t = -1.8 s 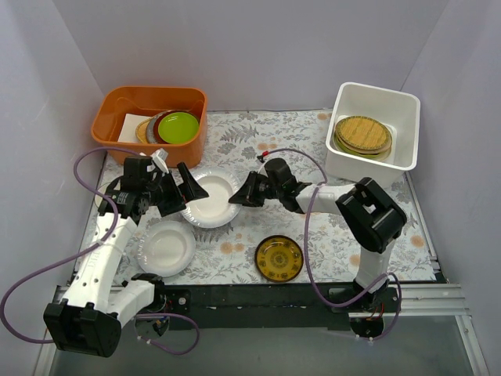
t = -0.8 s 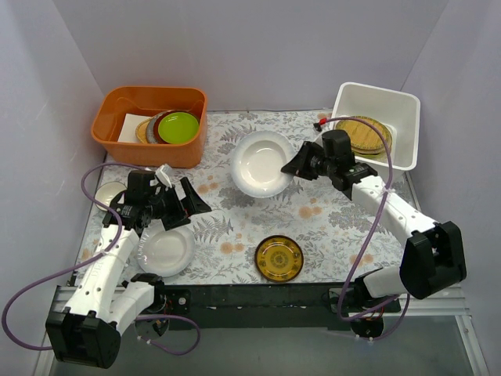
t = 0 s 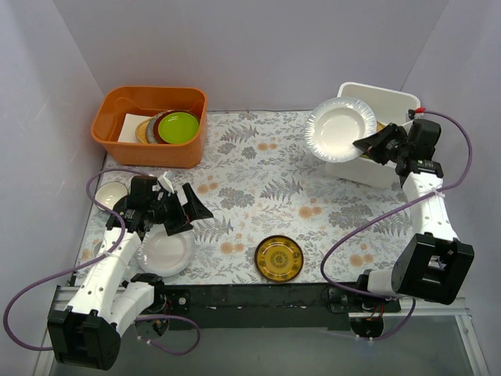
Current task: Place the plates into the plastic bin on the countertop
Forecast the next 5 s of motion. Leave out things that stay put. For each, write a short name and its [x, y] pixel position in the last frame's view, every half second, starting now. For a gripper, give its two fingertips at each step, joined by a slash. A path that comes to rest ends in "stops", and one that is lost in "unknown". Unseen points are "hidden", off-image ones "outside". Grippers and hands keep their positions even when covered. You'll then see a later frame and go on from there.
large white plate: [341, 129] [362, 121] [374, 129] [371, 129] [368, 129] [367, 129] [366, 128] [367, 129] [369, 129] [372, 126] [372, 125]
robot's left gripper: [193, 226]/[212, 214] [193, 235]/[213, 223] [194, 237]/[213, 225] [195, 241]/[214, 229] [196, 242]/[214, 229] stops
robot's right gripper: [356, 143]/[357, 143] [375, 137]/[375, 138] [385, 144]/[385, 145] [384, 145]/[385, 146] [380, 143]/[381, 144] [378, 142]/[379, 143] [374, 141]/[378, 146] [370, 143]/[377, 153] [372, 145]/[380, 155] [376, 146]/[384, 157] [368, 156]/[375, 166]

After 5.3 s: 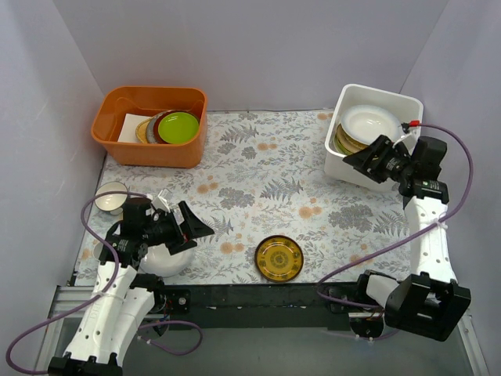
small white plate: [166, 248] [166, 248] [166, 248] [166, 248] [166, 248] [166, 248] [166, 248] [166, 249] [166, 250] [176, 242] [194, 224]
robot's left gripper: [197, 243]/[213, 230] [183, 228]/[204, 215] [166, 223]/[191, 209] [151, 219]/[179, 205] [154, 220]/[182, 207] [156, 220]/[184, 207] stops
robot's right gripper: [344, 158]/[354, 165] [306, 176]/[316, 180] [263, 205]/[274, 205] [230, 233]/[242, 232] [200, 245]/[210, 244] [193, 246]/[202, 247] [188, 249]/[196, 251] [184, 251]/[188, 252] [185, 251]/[185, 251] [196, 243]/[196, 243] [213, 227]/[213, 227]

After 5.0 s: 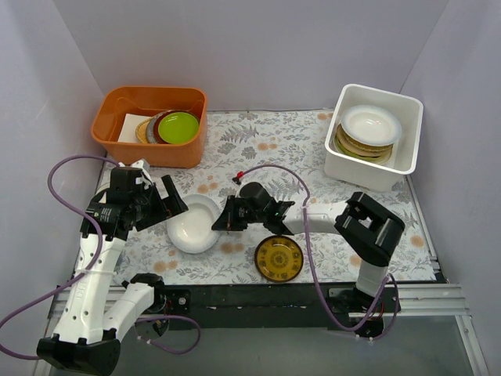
small white plate: [194, 224] [218, 189] [250, 173] [288, 155] [326, 139] [353, 130] [365, 124] [371, 122] stops
robot's left gripper: [159, 219]/[187, 207] [161, 221]/[188, 209] [168, 223]/[193, 211] [184, 228]/[210, 218] [203, 235]/[231, 229] [206, 236]/[235, 231] [207, 240]/[235, 235] [204, 248]/[232, 243] [205, 249]/[233, 244] stops
robot's right gripper: [214, 227]/[214, 227] [237, 198]/[237, 198] [269, 184]/[269, 184] [303, 167]/[303, 167] [341, 153]/[341, 153] [363, 145]/[363, 145] [374, 140]/[374, 140] [378, 139]/[378, 139] [380, 136]/[380, 136] [381, 132]/[381, 134] [380, 130]/[381, 136]

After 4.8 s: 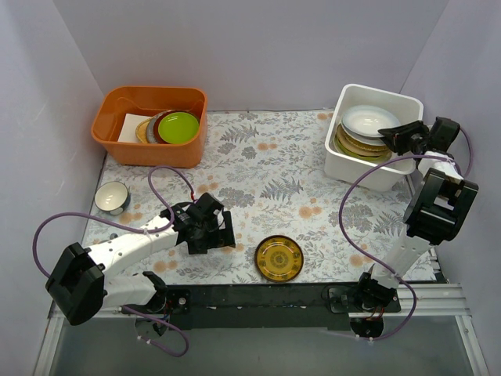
yellow patterned plate: [279, 258] [279, 258] [279, 258] [279, 258] [279, 258] [279, 258] [279, 258] [283, 258] [283, 255] [286, 251] [295, 244]
robot's left gripper: [207, 251]/[234, 245] [207, 251]/[234, 246] [210, 251]/[236, 244] [216, 249]/[241, 242] [225, 253]/[250, 246] [237, 259]/[260, 253] [250, 262]/[266, 258] [261, 261]/[263, 260] [262, 259]/[264, 259] [264, 252]/[266, 251] [273, 244]/[275, 244]
robot's right gripper: [381, 131]/[381, 135] [380, 131]/[381, 139] [380, 140]/[381, 149] [373, 145]/[374, 154] [350, 165]/[352, 172] [335, 196]/[339, 201] [324, 225]/[328, 231] [319, 238]/[323, 244] [316, 242]/[322, 250] [315, 243]/[321, 250] [311, 238]/[316, 243]

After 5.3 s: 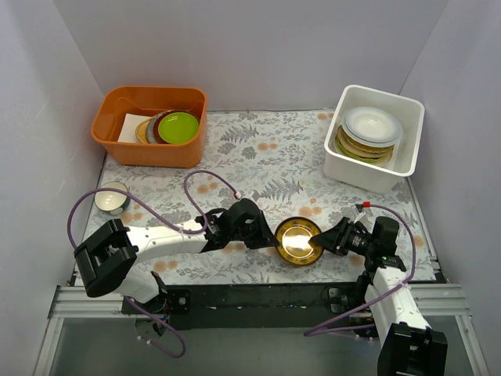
yellow patterned plate: [299, 240] [300, 240] [301, 239] [307, 219] [314, 188] [339, 156] [357, 133] [364, 122] [370, 115] [372, 116] [371, 122]
robot's left gripper: [277, 243]/[279, 243] [273, 244]/[283, 241] [256, 241]/[281, 236] [238, 233]/[266, 230] [233, 236]/[262, 233] [232, 237]/[261, 235] [231, 241]/[260, 239] [230, 245]/[258, 243] stops
robot's right gripper: [311, 237]/[314, 240] [313, 237]/[313, 237] [314, 239]/[314, 239] [321, 224]/[321, 224] [332, 187]/[332, 187] [357, 154]/[357, 154] [372, 136]/[372, 136] [381, 126]/[381, 126] [383, 124]/[383, 124] [386, 123]/[386, 123] [385, 129]/[385, 129]

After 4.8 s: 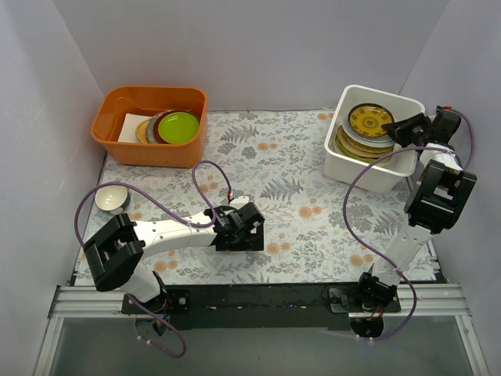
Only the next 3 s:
robot's left gripper: [230, 247]/[259, 247] [231, 246]/[259, 246] [230, 245]/[259, 244] [231, 242]/[260, 241] [233, 231]/[262, 231] [229, 224]/[258, 222] [229, 225]/[257, 223]
robot's right gripper: [385, 127]/[385, 127] [383, 130]/[384, 134] [380, 130]/[385, 139] [367, 139]/[373, 153] [353, 141]/[365, 154] [321, 157]/[339, 164] [313, 210]/[333, 215]

